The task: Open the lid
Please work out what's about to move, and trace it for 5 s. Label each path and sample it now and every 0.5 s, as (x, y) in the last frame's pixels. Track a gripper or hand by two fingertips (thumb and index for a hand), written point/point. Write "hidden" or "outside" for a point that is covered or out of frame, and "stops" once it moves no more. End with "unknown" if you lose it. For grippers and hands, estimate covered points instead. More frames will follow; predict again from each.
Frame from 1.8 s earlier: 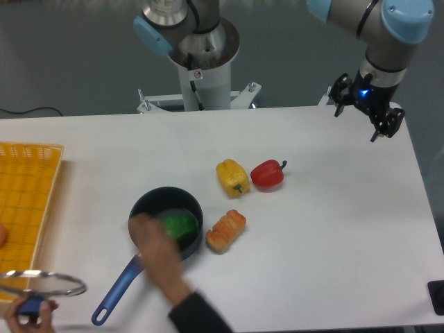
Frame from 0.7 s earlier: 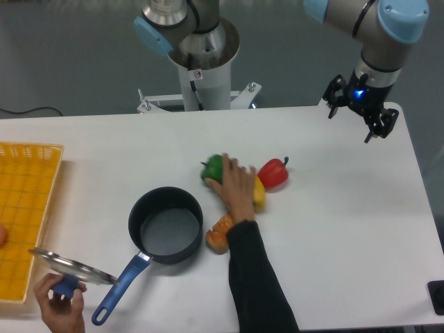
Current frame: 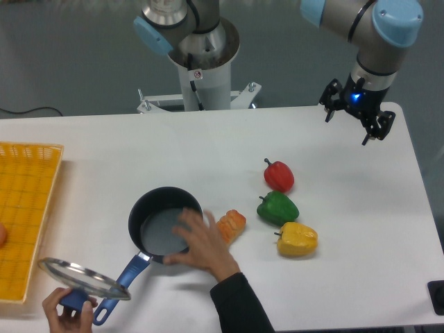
glass lid with blue knob: (83, 283) (102, 262) (134, 224) (156, 218) (161, 219) (174, 203) (191, 184) (200, 176) stops
dark saucepan with blue handle: (160, 234) (155, 231) (158, 219) (159, 216) (159, 216) (172, 201) (189, 183) (198, 176) stops
hand on the left: (87, 303)/(69, 290) (108, 280)/(90, 268) (138, 235)/(113, 223) (165, 217)/(145, 201) (177, 217)/(152, 196) (165, 217)/(148, 201) (161, 228)/(159, 216) outside outside outside outside
hand on the right: (165, 260)/(174, 229) (155, 273)/(152, 250) (151, 274)/(153, 254) outside outside outside outside outside outside outside outside
gripper: (363, 141)/(329, 120) (365, 142)/(331, 121) (366, 143)/(332, 122) (366, 143)/(332, 122) (367, 143)/(333, 122) (367, 143)/(333, 123) (367, 143)/(332, 123) (364, 146)/(329, 127) (344, 161)/(306, 147) (318, 165)/(279, 157) (281, 173)/(242, 165)

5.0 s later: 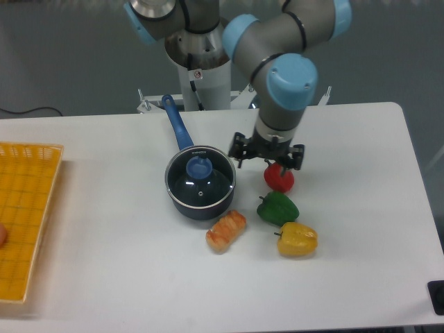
gripper: (281, 173)/(242, 165) (245, 175)/(207, 166) (221, 175)/(184, 165) (216, 175)/(180, 163) (221, 175)/(186, 163) (224, 176)/(190, 164) (222, 175)/(188, 163) (221, 175)/(187, 163) (216, 175)/(187, 164) stops

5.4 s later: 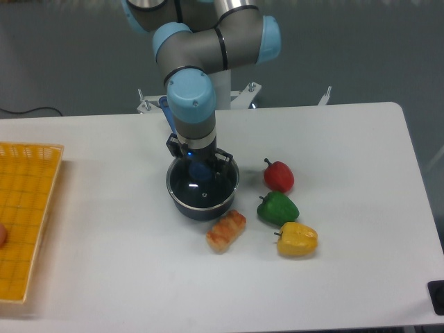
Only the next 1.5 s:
glass lid with blue knob: (203, 178) (219, 178) (246, 177) (272, 179)
gripper: (214, 174)/(191, 166) (226, 171)/(202, 161) (256, 174)/(232, 162) (288, 172)/(265, 160)

